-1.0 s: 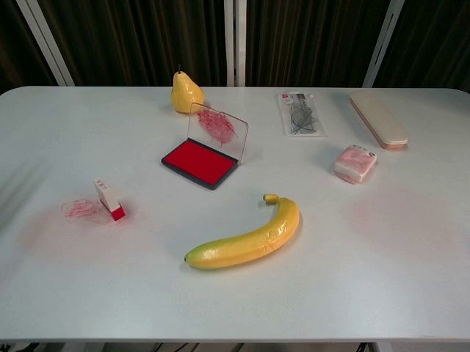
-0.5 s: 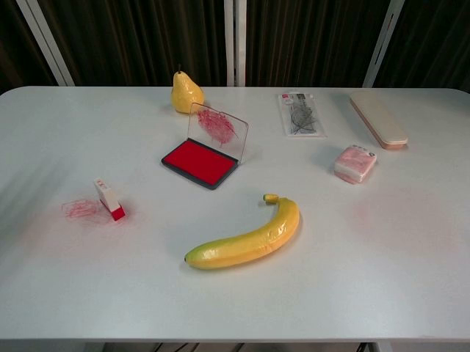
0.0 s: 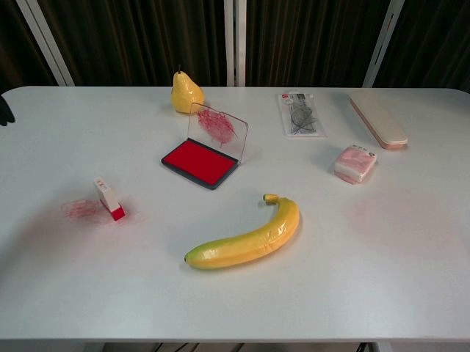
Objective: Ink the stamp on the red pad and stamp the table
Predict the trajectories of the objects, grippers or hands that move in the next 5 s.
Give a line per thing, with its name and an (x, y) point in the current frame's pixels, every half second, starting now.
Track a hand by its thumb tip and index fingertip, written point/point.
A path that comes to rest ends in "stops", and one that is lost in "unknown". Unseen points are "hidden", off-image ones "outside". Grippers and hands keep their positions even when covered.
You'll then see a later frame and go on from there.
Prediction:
white and red stamp: (109, 199) (109, 199) (109, 199) (108, 199) (107, 199) (109, 196) (165, 144) (202, 144) (200, 148) (164, 132) (53, 179)
left robot hand: (0, 167)/(13, 121) (85, 199)/(115, 169) (96, 204)/(117, 182) (104, 205)/(116, 191) (107, 204)/(115, 194) (112, 199)/(117, 188) (171, 147)/(175, 136) (207, 146)/(210, 136) (206, 150)/(209, 140) (170, 132)/(173, 122) (58, 179)/(61, 168)

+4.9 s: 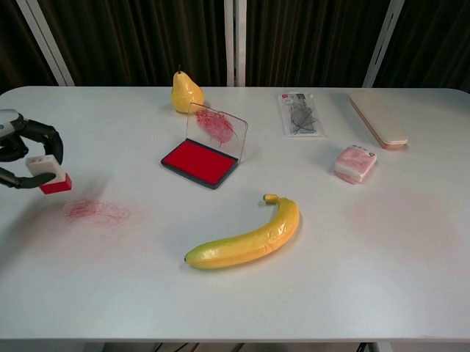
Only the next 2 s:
white and red stamp: (49, 175) (69, 193) (74, 189) stops
left robot hand: (55, 175)/(58, 165) (73, 194)/(78, 184) (73, 190)/(85, 183) (70, 190)/(88, 177) (39, 168)/(53, 148)

